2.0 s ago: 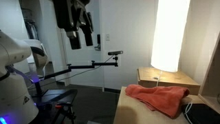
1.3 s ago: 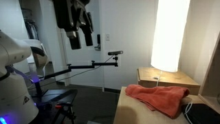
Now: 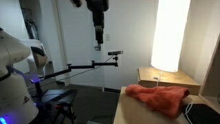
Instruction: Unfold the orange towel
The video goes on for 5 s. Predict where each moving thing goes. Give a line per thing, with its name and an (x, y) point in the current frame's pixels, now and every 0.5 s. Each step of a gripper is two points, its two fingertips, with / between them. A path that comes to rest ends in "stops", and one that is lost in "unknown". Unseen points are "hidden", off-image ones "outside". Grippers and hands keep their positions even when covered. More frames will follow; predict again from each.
gripper: (99, 41)/(100, 44) (114, 39)/(109, 43) (129, 38)/(117, 42) (131, 37)/(119, 42) (131, 37)/(119, 42) (131, 37)/(119, 42) (131, 43)/(119, 47) (131, 49)/(119, 51) (132, 55)/(121, 55) (134, 57)/(123, 57) (135, 58)/(124, 58)

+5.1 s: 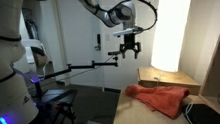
gripper: (135, 59)/(124, 59) (136, 69)/(126, 67) (134, 76)/(124, 72) (138, 75)/(129, 72) (145, 72)/(135, 70) (146, 72)/(136, 70) (143, 75)/(133, 72) (137, 76)/(127, 73) (131, 80)/(121, 77) (129, 82)/(118, 79) (129, 82)/(118, 79)

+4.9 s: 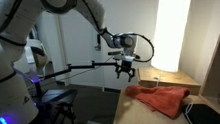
gripper: (129, 82)/(118, 79) (128, 81)/(118, 78) (129, 80)/(120, 77) (129, 81)/(120, 77) (130, 83)/(121, 79) (133, 84)/(124, 80) (136, 85)/(127, 81) (137, 85)/(128, 82) (137, 85)/(128, 82) (137, 85)/(128, 82) (137, 88)/(128, 84)

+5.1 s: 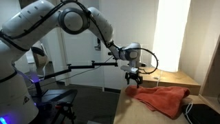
orange towel: (160, 98) (160, 98) (159, 98) (159, 98) (157, 99) (153, 99) (150, 98) (150, 95) (150, 93) (147, 91) (143, 88)
gripper: (137, 88)/(129, 85) (137, 91)/(129, 88) (135, 92)/(131, 90) (134, 91)/(134, 91) (133, 93)/(133, 93) (128, 93)/(128, 93) (128, 85)/(128, 85) (135, 76)/(135, 76) (136, 74)/(136, 74) (135, 72)/(135, 72) (134, 68)/(134, 68)

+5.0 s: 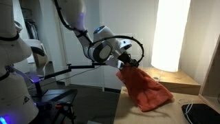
orange towel: (143, 88) (143, 88) (143, 88) (143, 88) (143, 86) (143, 82) (144, 78) (141, 76) (138, 75) (135, 74) (135, 74)
gripper: (134, 68)/(134, 68) (133, 68)/(133, 68) (133, 68)/(133, 68) (133, 68)/(133, 68) (137, 63)/(137, 63) (143, 54)/(143, 54) (144, 47)/(144, 47) (137, 45)/(137, 45) (133, 44)/(133, 44) stops

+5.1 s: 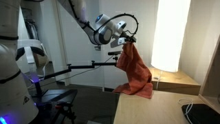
orange towel: (135, 74) (135, 74) (131, 72) (126, 70) (124, 69) (125, 69) (125, 69) (126, 70) (126, 71) stops
gripper: (133, 45)/(133, 45) (133, 45)/(133, 45) (130, 47)/(130, 47) (127, 46)/(127, 46) (125, 42)/(125, 42) (126, 41)/(126, 41) (126, 41)/(126, 41) (126, 41)/(126, 41) (127, 43)/(127, 43) (129, 46)/(129, 46) (131, 46)/(131, 46)

